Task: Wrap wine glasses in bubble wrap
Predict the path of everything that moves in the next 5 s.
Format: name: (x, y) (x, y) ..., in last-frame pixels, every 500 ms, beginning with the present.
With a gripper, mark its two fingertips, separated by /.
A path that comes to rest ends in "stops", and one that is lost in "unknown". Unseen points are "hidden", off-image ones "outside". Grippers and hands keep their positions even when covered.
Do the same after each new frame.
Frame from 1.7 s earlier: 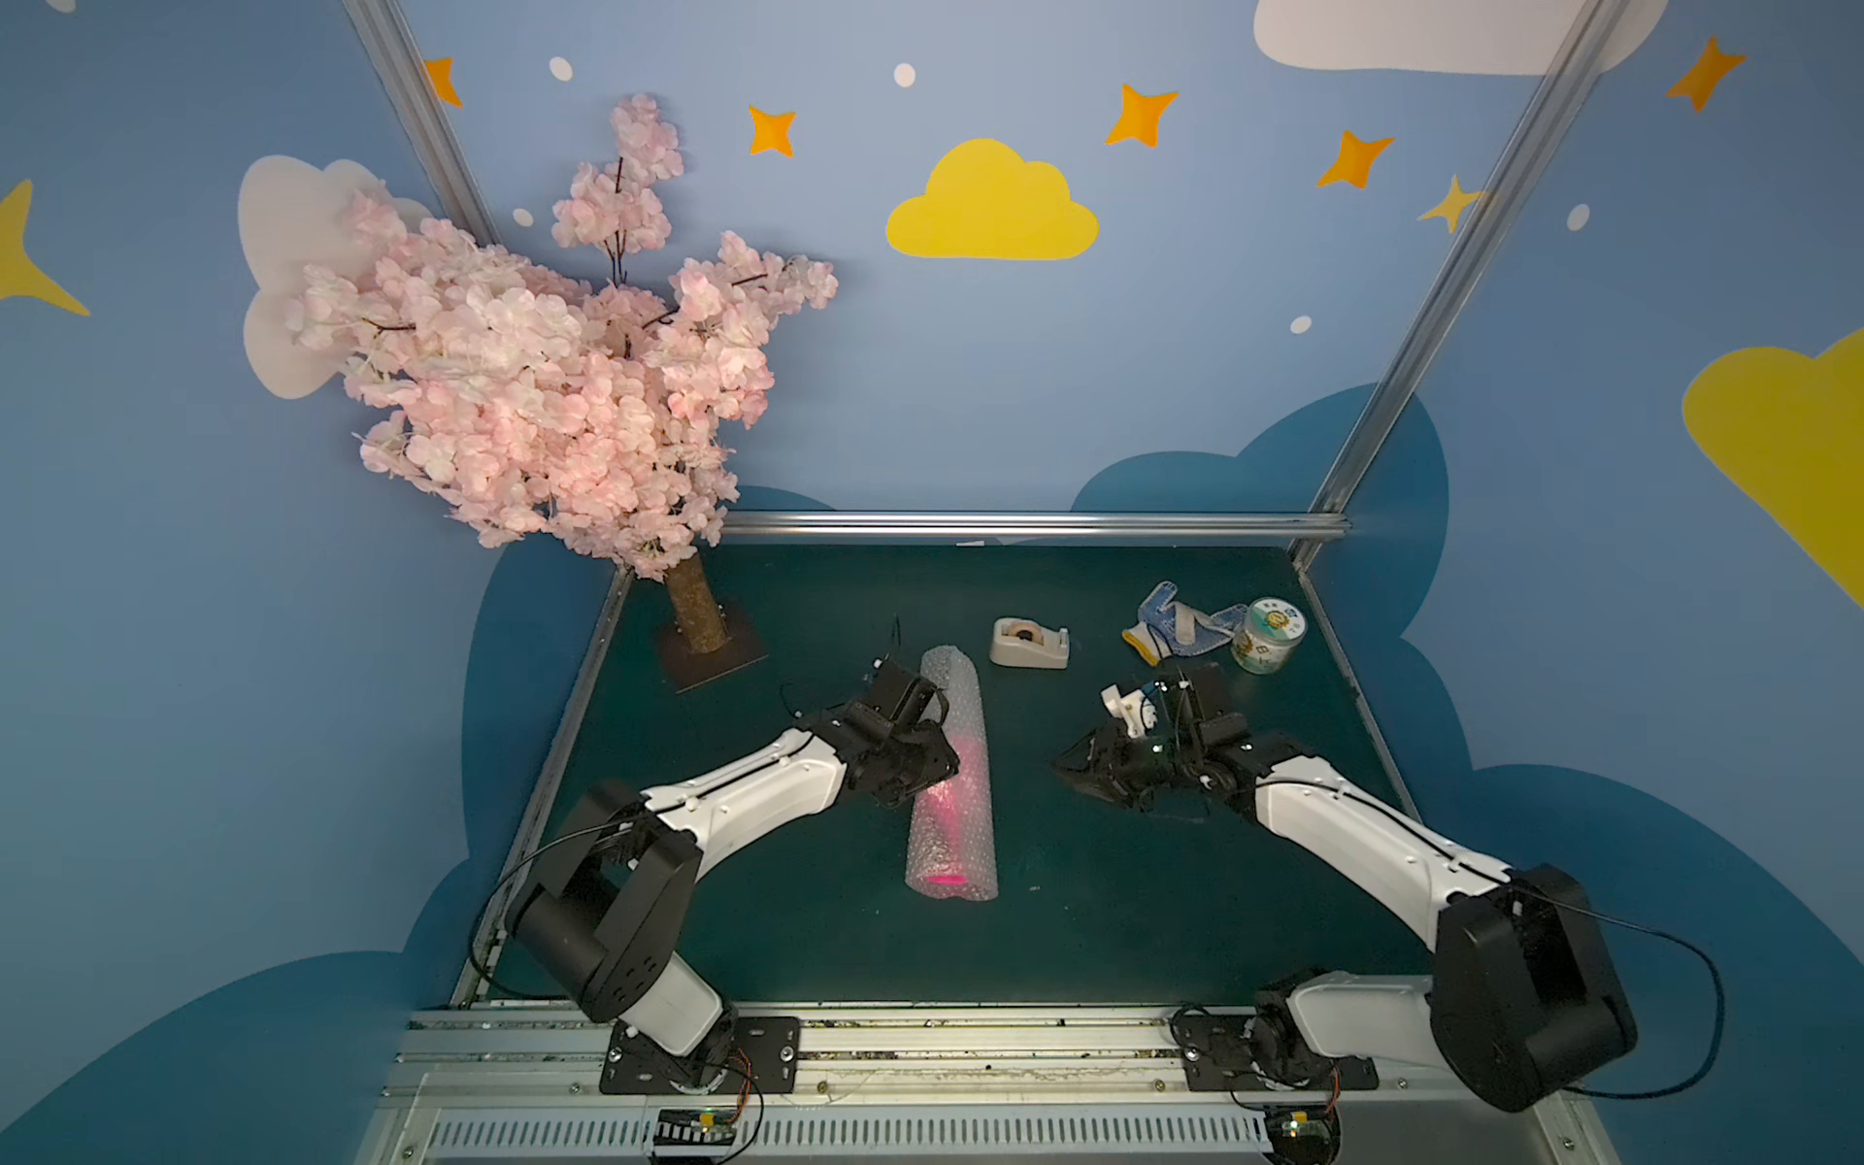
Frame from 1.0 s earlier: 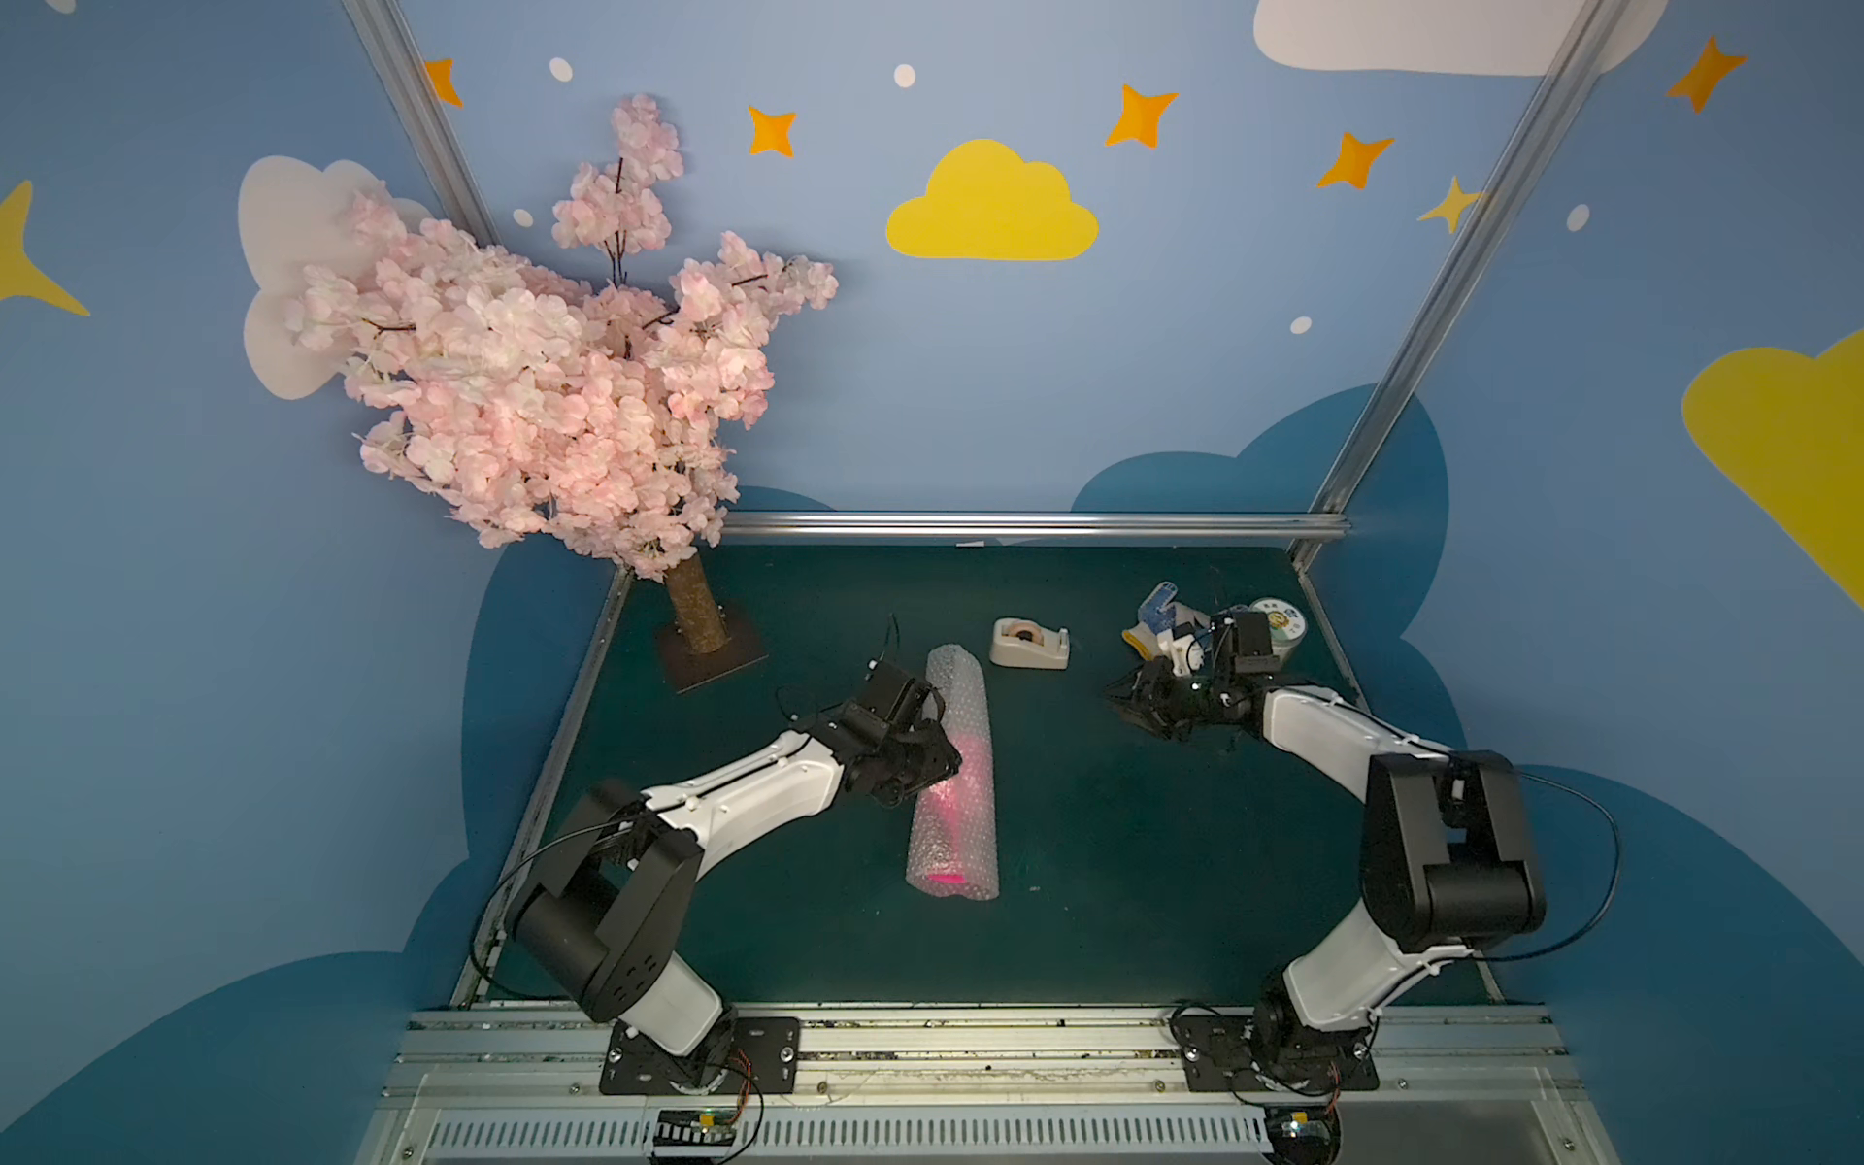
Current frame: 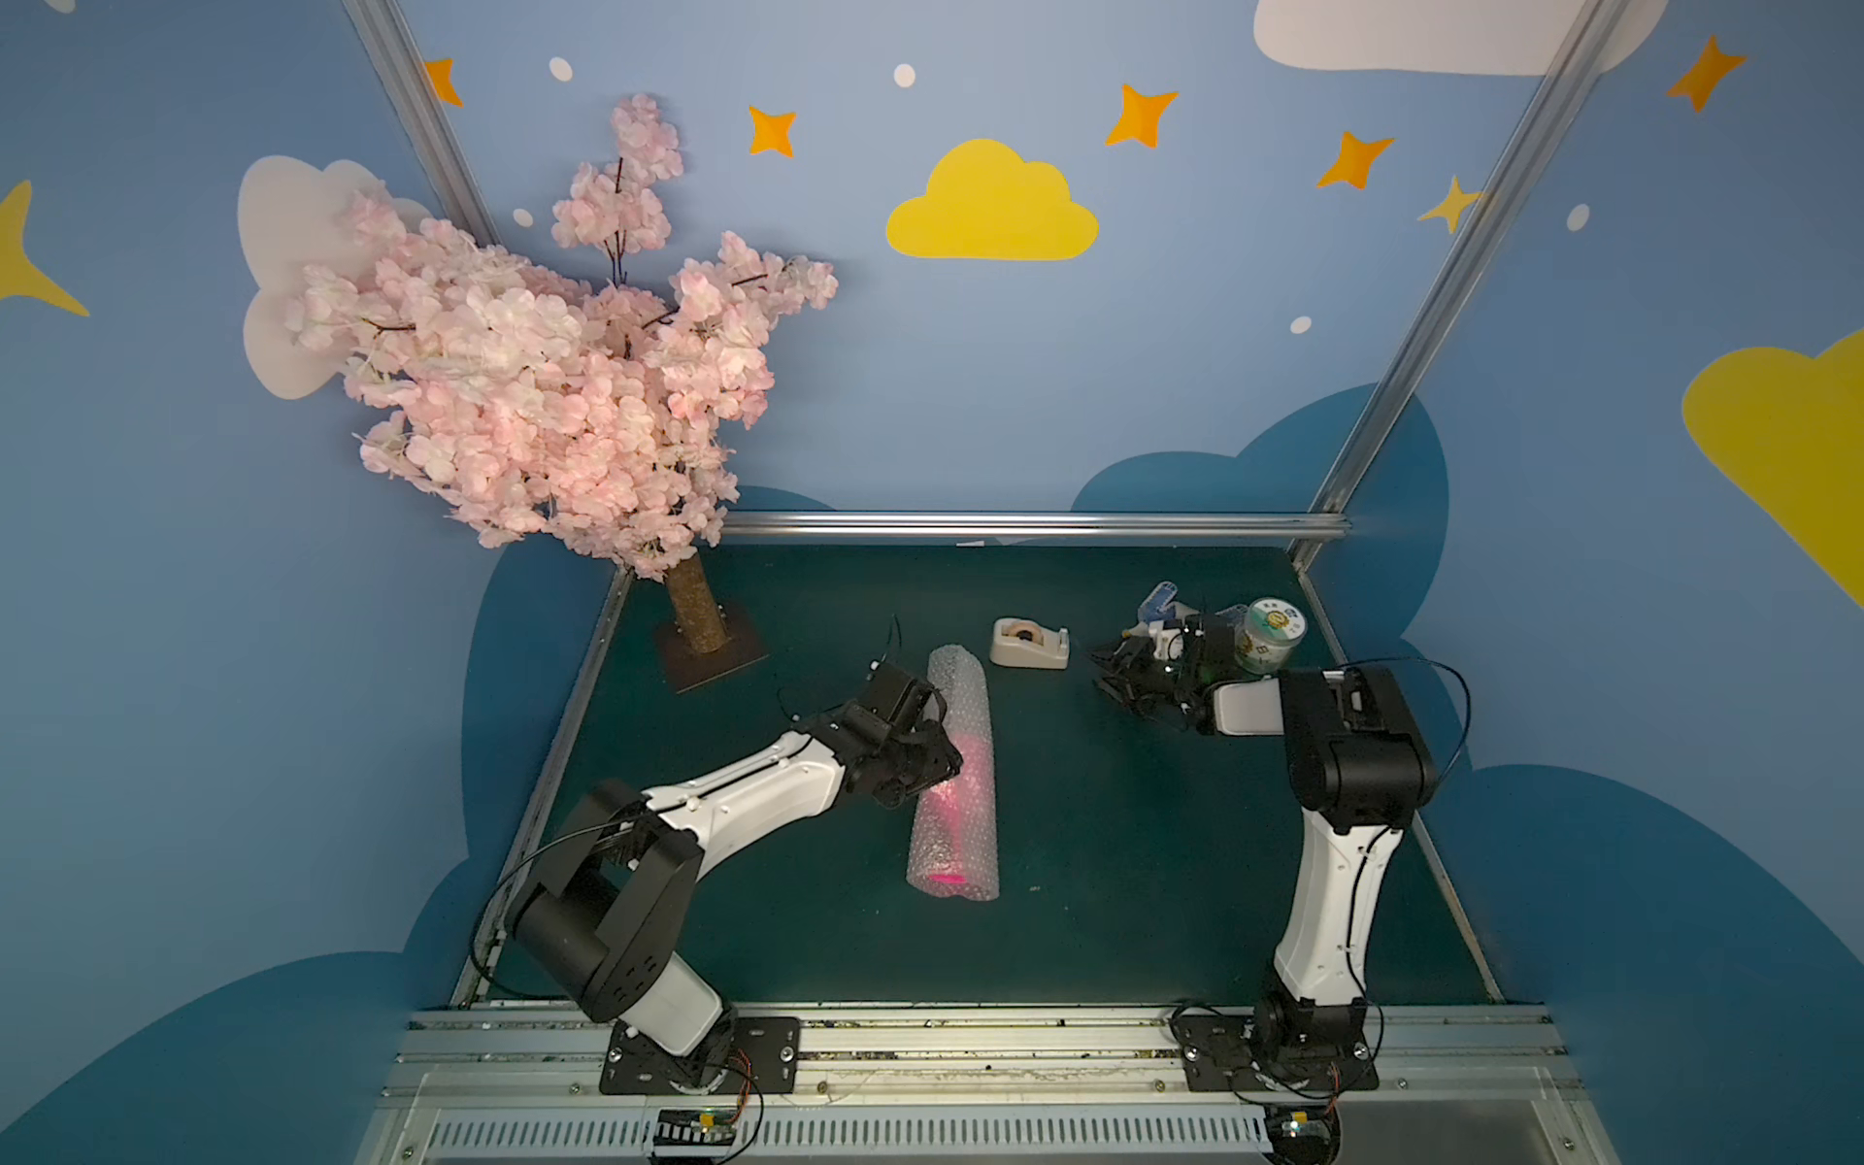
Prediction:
robot's right gripper: (1084, 652)/(1092, 674) (1076, 633)/(1081, 655) stops

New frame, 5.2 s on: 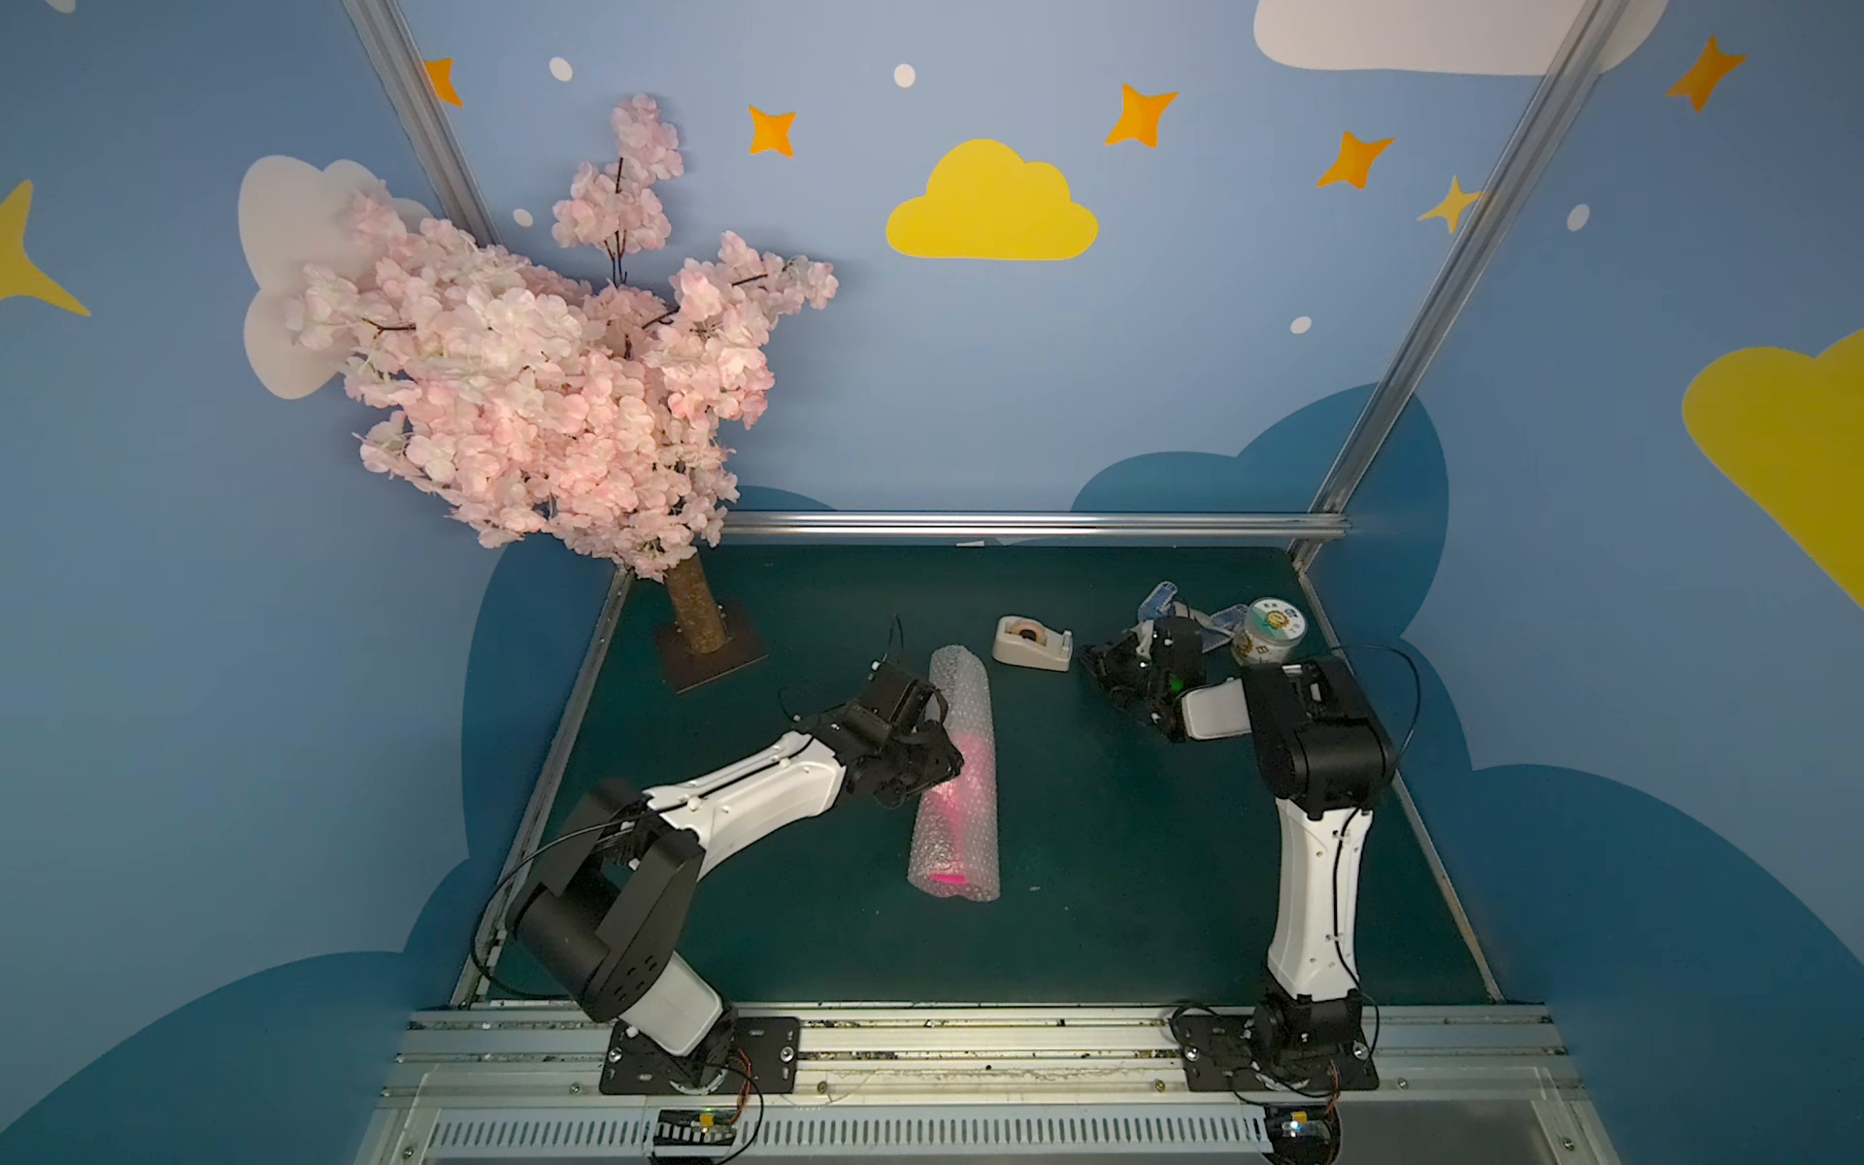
strip of clear tape: (1075, 641) (1078, 644) (1084, 646) (1087, 644) (1093, 648) (1104, 658) (1125, 664) (1133, 666) (1077, 713) (1007, 757) (974, 768)
robot's right gripper: (1082, 649)/(1082, 649) (1087, 654)/(1087, 654) (1090, 658)/(1090, 658) (1102, 660)/(1102, 660) (1111, 662)/(1111, 663) (1114, 672)/(1114, 672) (1151, 659)/(1151, 659) (1145, 651)/(1145, 651) (1085, 682)/(1085, 682) (1007, 730)/(1007, 730) (969, 753)/(969, 753)

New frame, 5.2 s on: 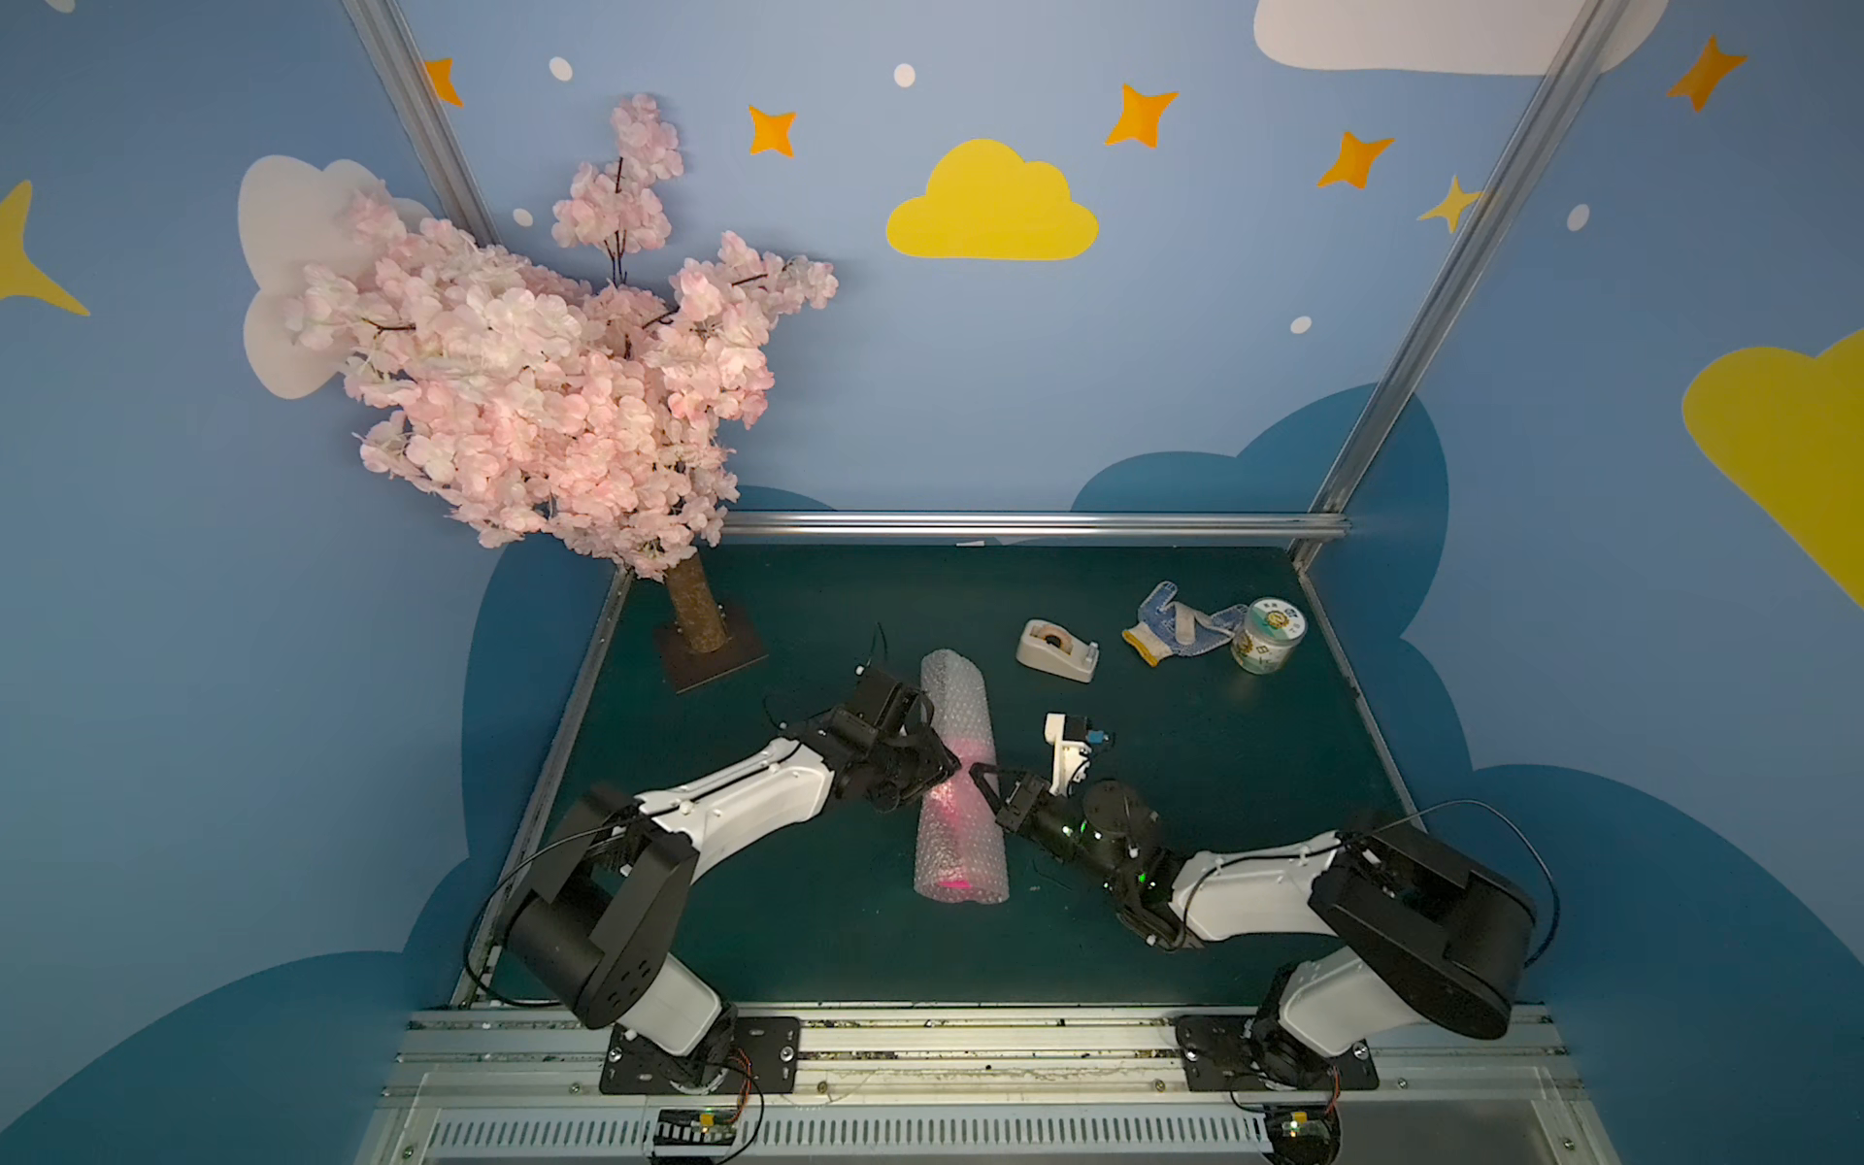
pink wine glass in bubble wrap: (958, 781) (957, 784) (962, 781) (981, 763) (989, 757) stops
strip of clear tape: (970, 778) (990, 781) (1013, 781) (1034, 765) (1033, 741) (1028, 724) (1005, 737) stops
robot's left gripper: (932, 781)/(957, 764) (927, 791)/(952, 772) (928, 787)/(952, 766) (958, 763)/(979, 739) stops
robot's right gripper: (973, 768)/(973, 768) (998, 767)/(998, 767) (1022, 748)/(1022, 748) (1047, 738)/(1047, 738) (1012, 713)/(1012, 713) (1007, 718)/(1007, 718) (997, 733)/(997, 733) (996, 731)/(996, 731) (997, 737)/(997, 737) (993, 735)/(998, 741) (987, 726)/(999, 736)

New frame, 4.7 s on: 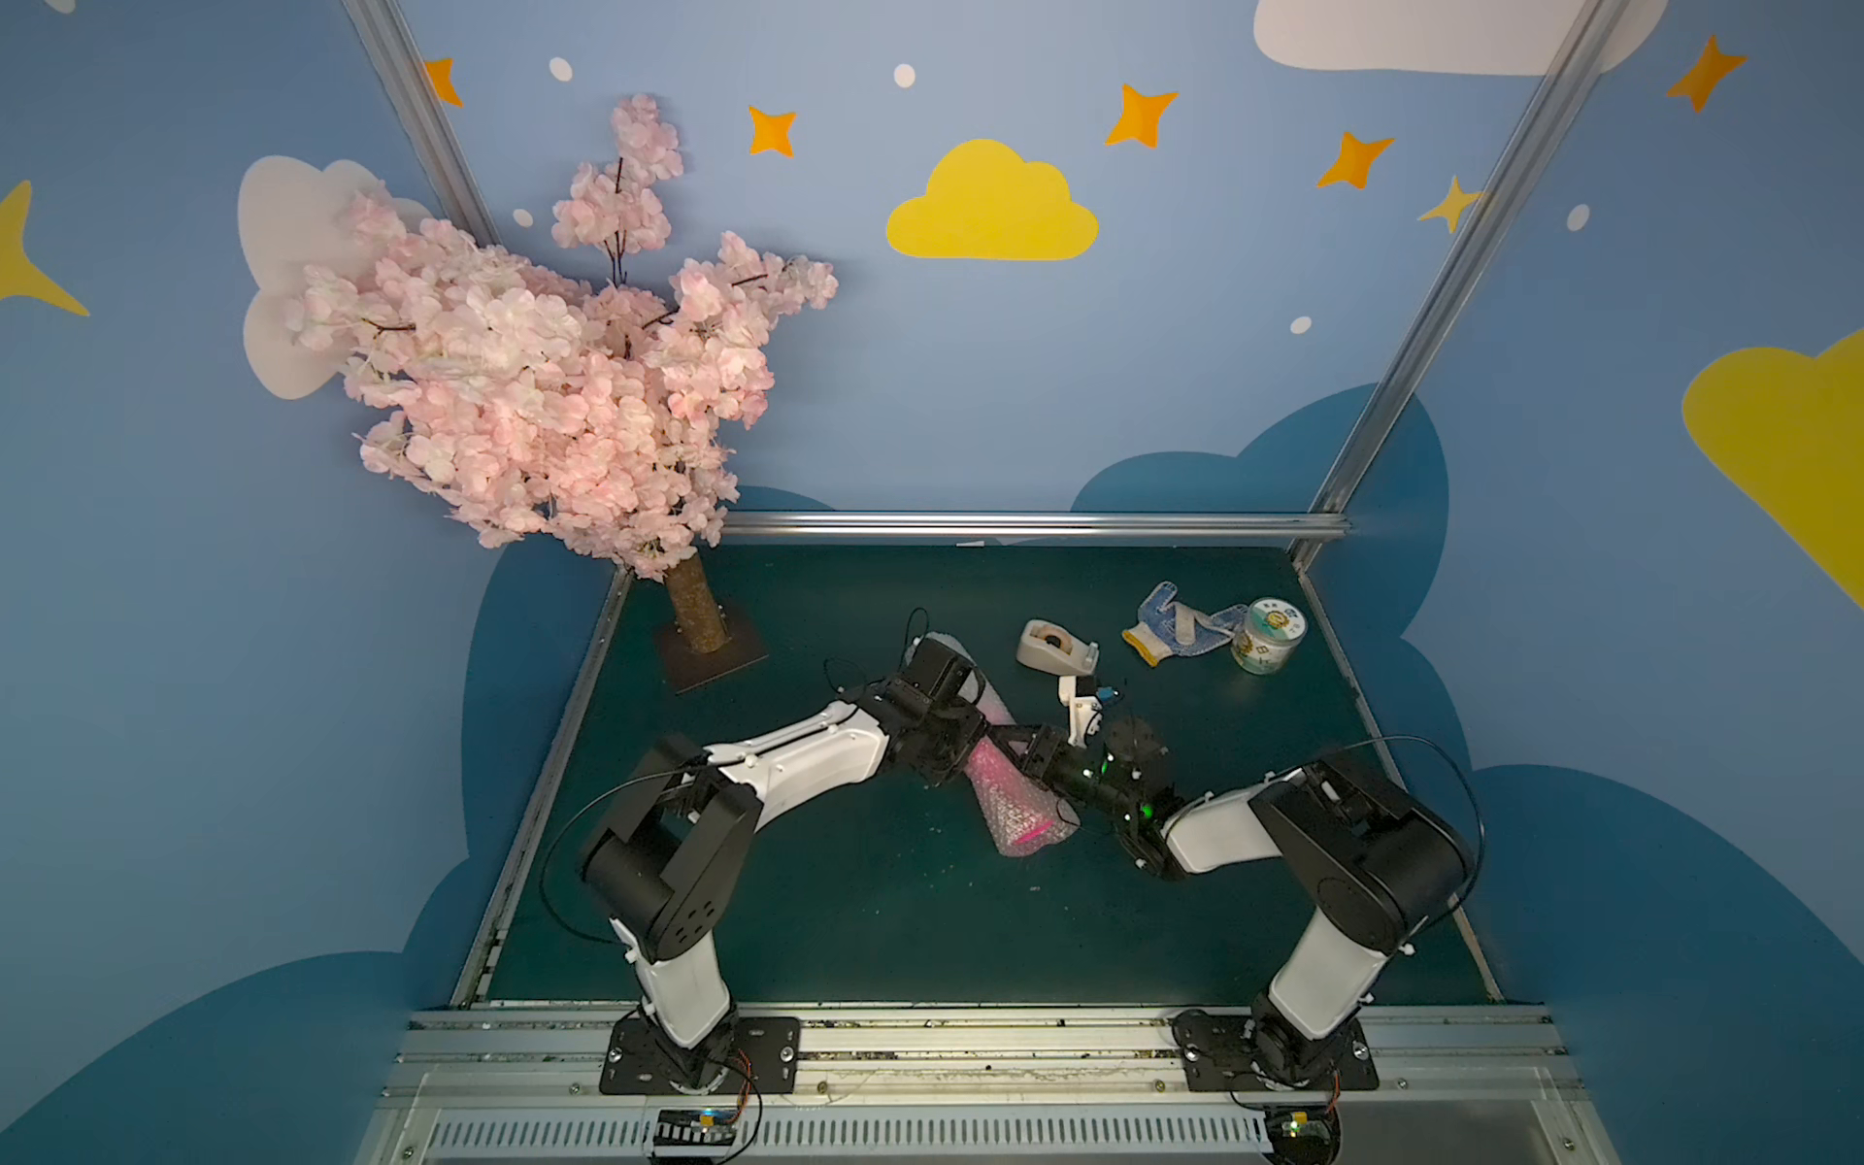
robot's right gripper: (989, 732)/(997, 739) (988, 723)/(1002, 735) (986, 714)/(1003, 727) (997, 710)/(1017, 723) (1016, 701)/(1037, 713) (1032, 737)/(1032, 737) (1023, 729)/(1023, 729) (1014, 735)/(1014, 735) (1011, 728)/(1011, 728) (1016, 739)/(1016, 739) (1009, 750)/(1009, 750)

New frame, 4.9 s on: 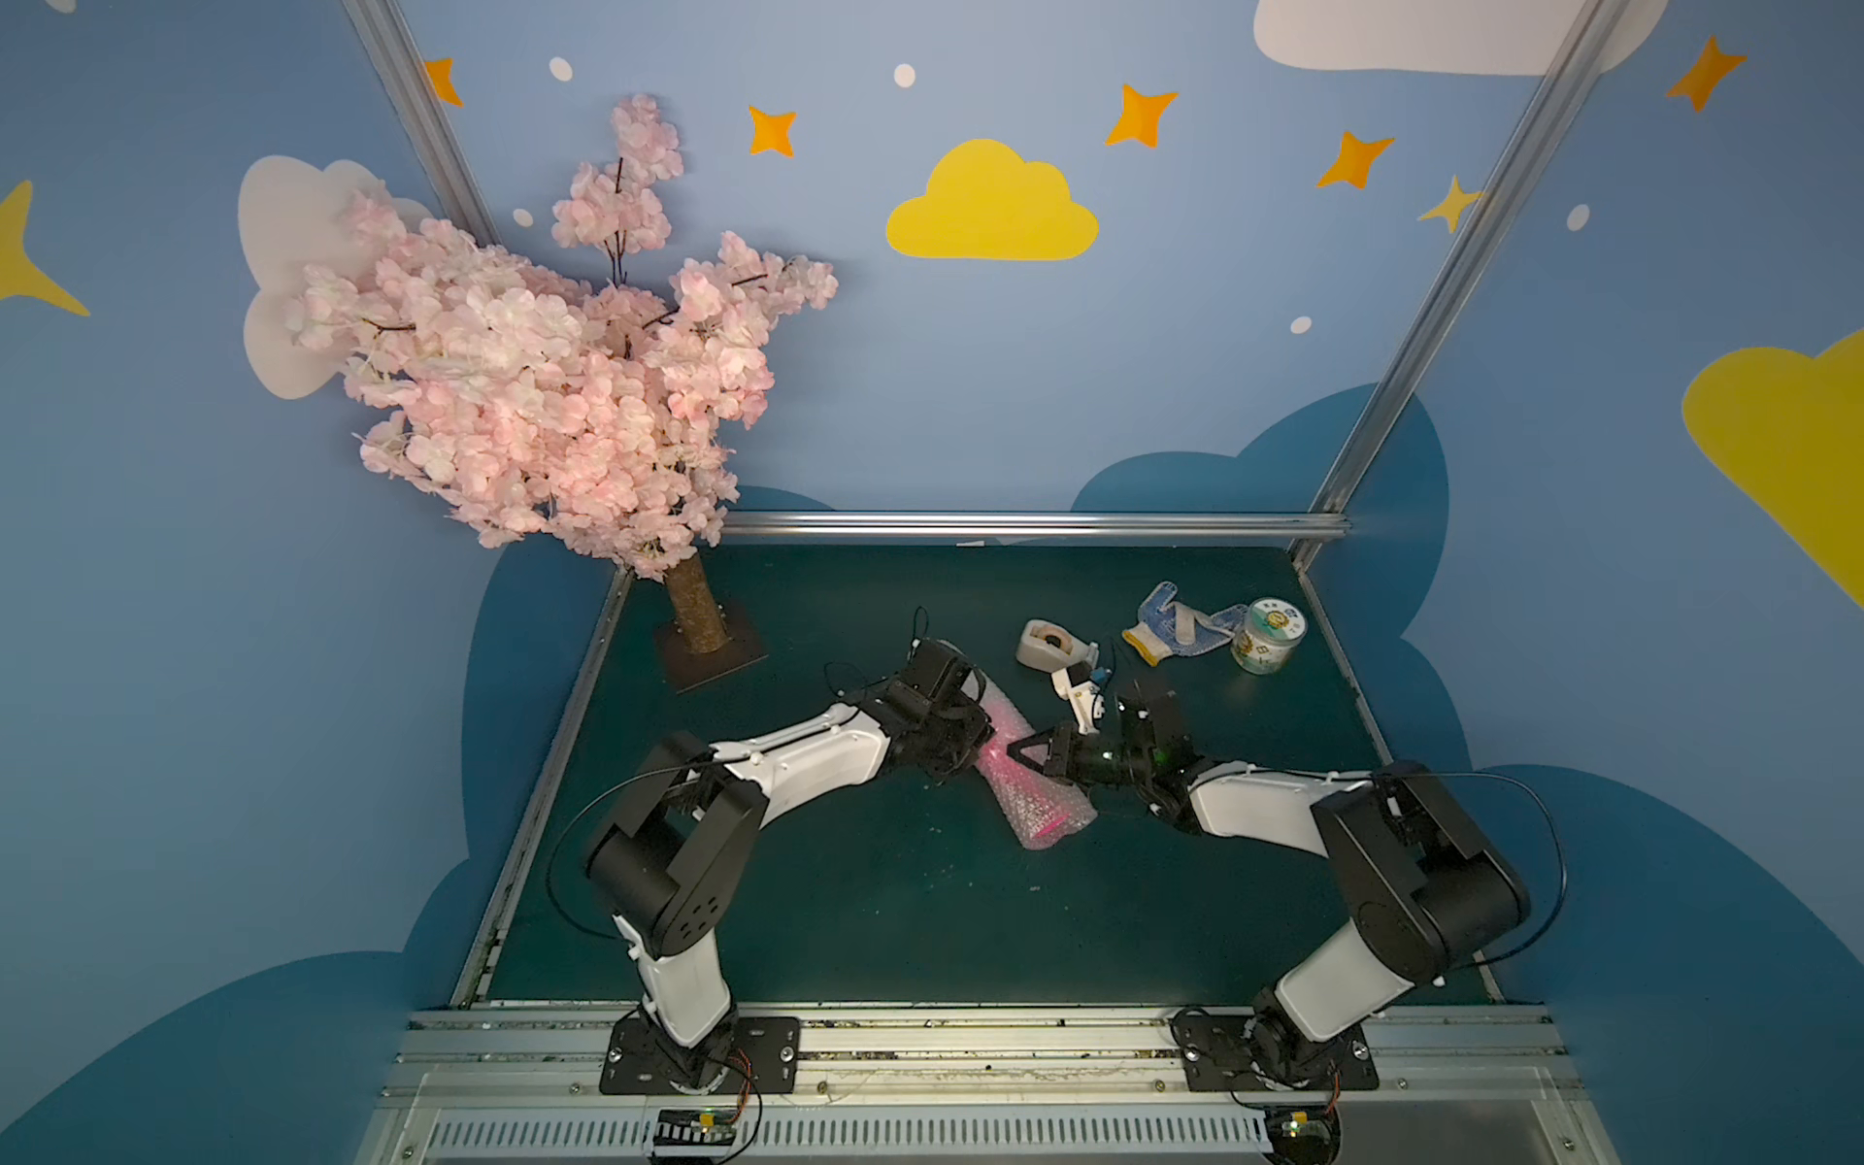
robot's left gripper: (979, 750)/(992, 732) (979, 750)/(992, 732) (978, 750)/(991, 732) (978, 750)/(991, 733) (976, 747)/(991, 731) (988, 724)/(1009, 712) (952, 724)/(993, 704) (912, 740)/(948, 714) (931, 740)/(960, 720) (926, 760)/(958, 739) (915, 764)/(950, 740)
robot's right gripper: (1008, 750)/(1008, 750) (1000, 755)/(1000, 755) (1002, 746)/(1002, 746) (994, 763)/(994, 763) (1010, 730)/(1019, 732) (1056, 722)/(1082, 732) (1033, 701)/(1061, 713) (1009, 702)/(1030, 715) (1000, 724)/(1017, 738) (1005, 735)/(1026, 754) (1027, 754)/(1050, 775)

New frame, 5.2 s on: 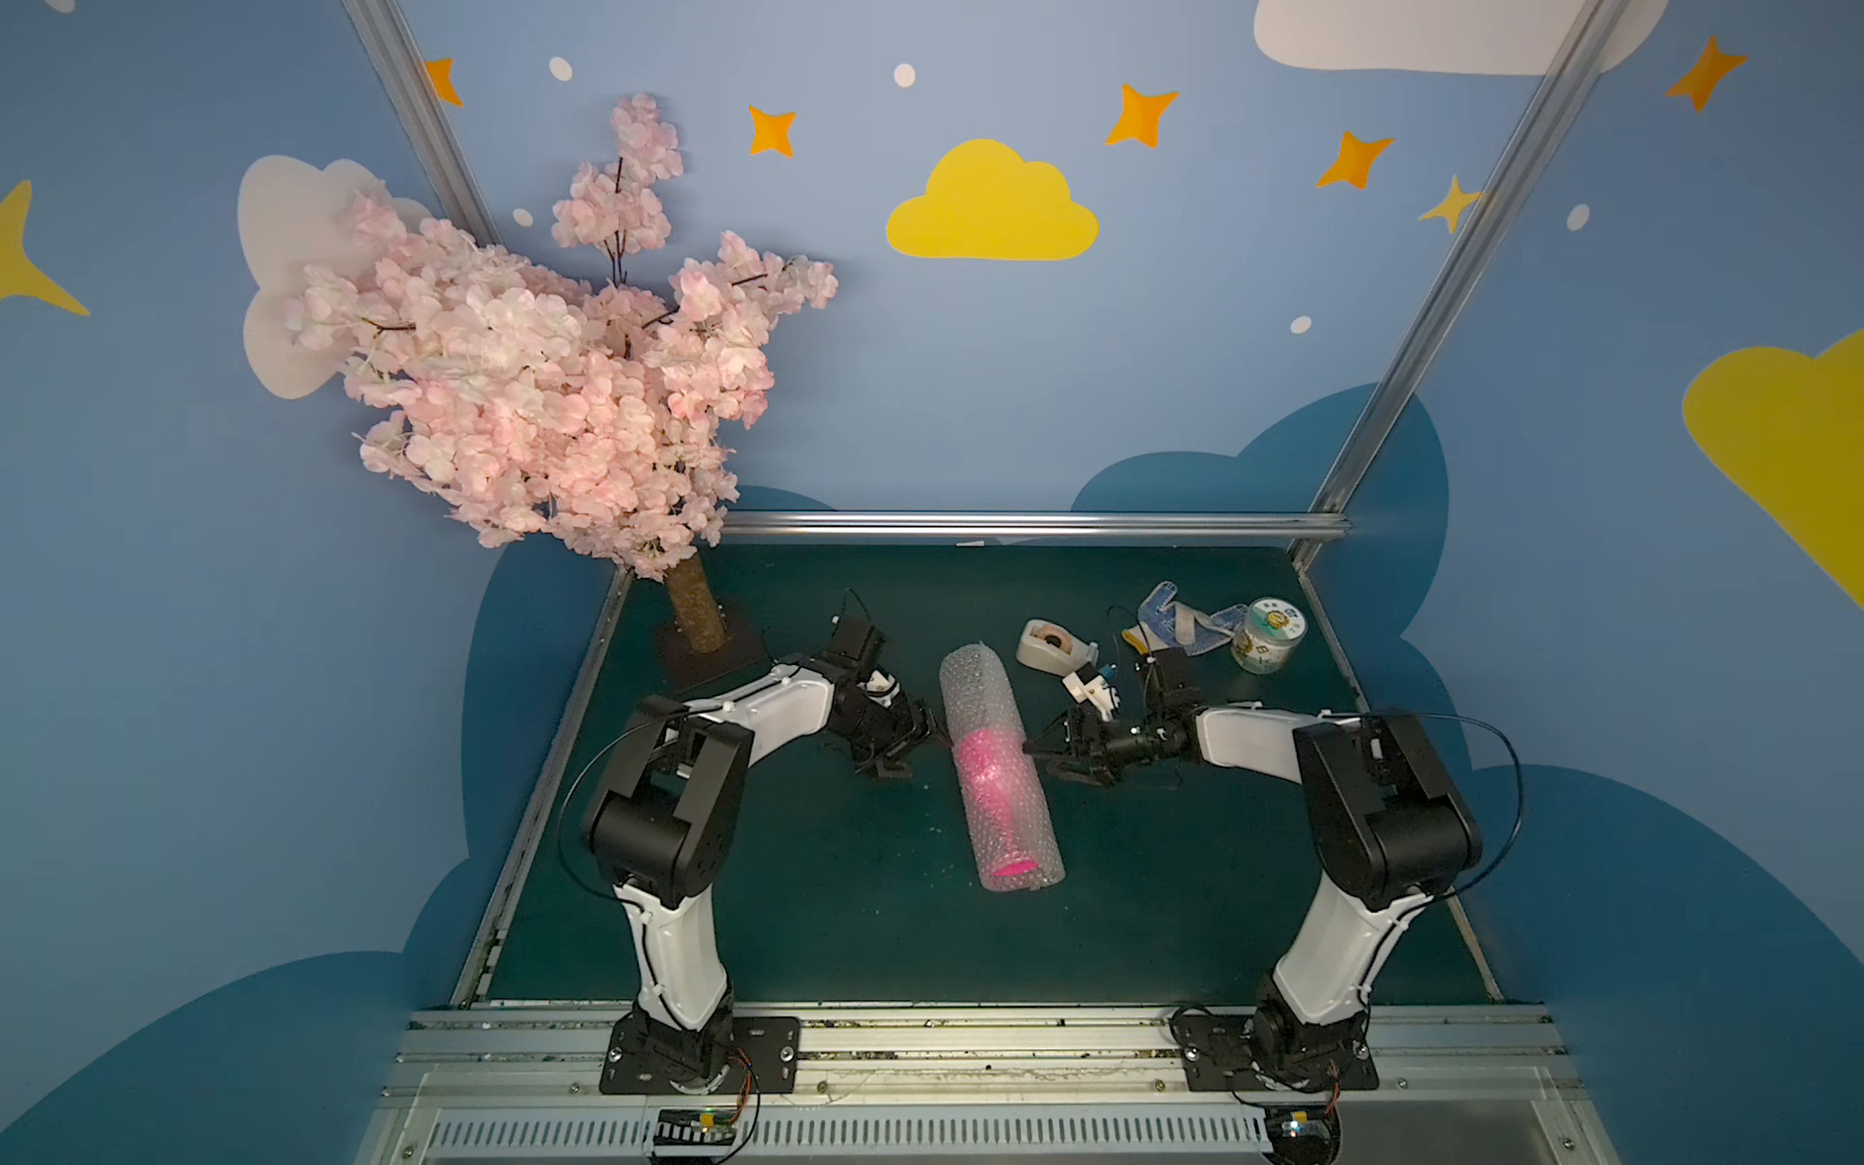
pink wine glass in bubble wrap: (999, 769) (987, 760) (975, 750) (964, 702) (964, 676) (958, 702) (957, 716) (950, 724) (950, 722) (941, 729) (932, 740)
strip of clear tape: (987, 766) (975, 755) (963, 745) (955, 696) (955, 687) (952, 719) (952, 738) (948, 746) (949, 746) (942, 749) (935, 754)
robot's left gripper: (913, 769)/(949, 744) (923, 787)/(957, 764) (913, 776)/(946, 752) (922, 693)/(954, 669) (912, 674)/(944, 654) (905, 700)/(937, 683) (898, 705)/(930, 695) stops
robot's right gripper: (1024, 750)/(1045, 769) (986, 765)/(1004, 780) (973, 749)/(990, 767) (969, 716)/(986, 719) (960, 719)/(990, 698) (957, 747)/(991, 713) (967, 777)/(1001, 737) (1006, 754)/(1051, 727) (1003, 675)/(1039, 682) (969, 700)/(995, 702) (956, 741)/(989, 737)

